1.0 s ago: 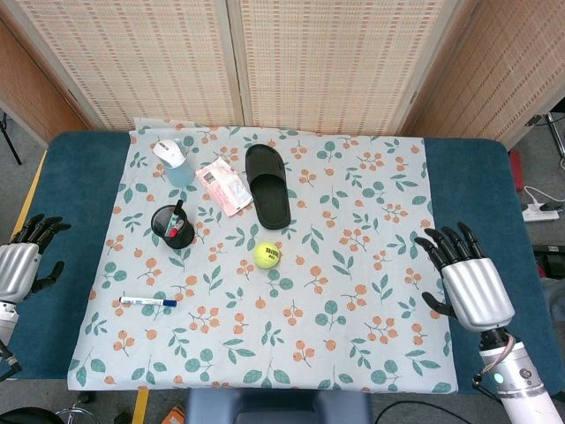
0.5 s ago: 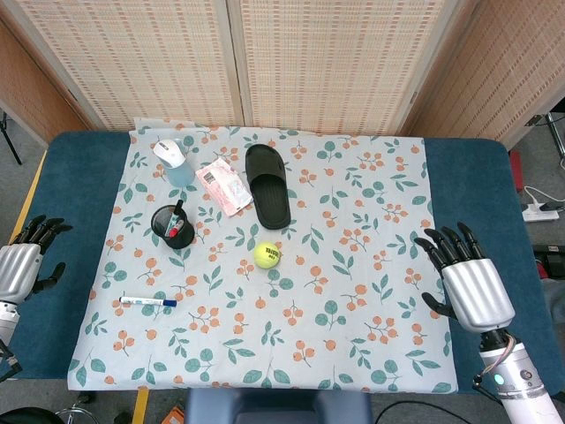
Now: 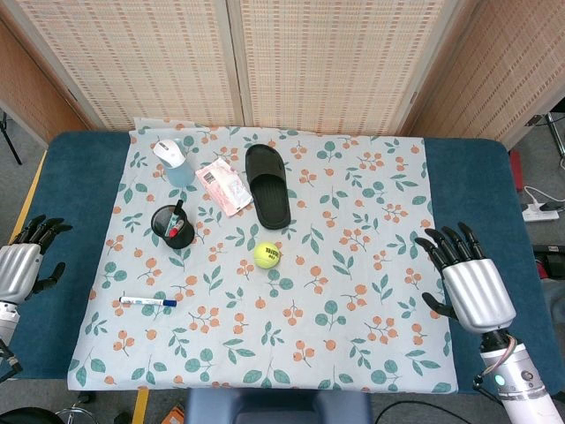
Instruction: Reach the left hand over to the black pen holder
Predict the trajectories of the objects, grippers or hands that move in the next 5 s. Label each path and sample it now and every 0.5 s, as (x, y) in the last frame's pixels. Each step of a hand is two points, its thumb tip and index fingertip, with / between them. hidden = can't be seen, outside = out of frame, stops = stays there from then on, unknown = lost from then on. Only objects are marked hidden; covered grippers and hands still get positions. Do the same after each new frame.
white marker with blue cap: (147, 301) (147, 301) (147, 301) (147, 301) (147, 302) (146, 307) (141, 302) (109, 237) (129, 177) (152, 186) (164, 202)
left robot hand: (64, 263)/(72, 227) (89, 276)/(98, 238) (162, 316)/(175, 289) (162, 319)/(173, 296) (161, 314)/(171, 296) (158, 311)/(164, 300) (154, 307)/(159, 296) (121, 242)/(124, 231) (131, 190)/(131, 178) (147, 184)/(148, 174) (161, 198)/(162, 185)
right robot hand: (424, 294)/(416, 239) (425, 293)/(417, 238) (426, 292)/(418, 238) (426, 291)/(418, 237) (426, 291)/(419, 237) (426, 291)/(419, 239) (427, 290)/(421, 239) (429, 289)/(424, 238) (433, 287)/(430, 237) (440, 283)/(437, 232) (439, 283)/(436, 233)

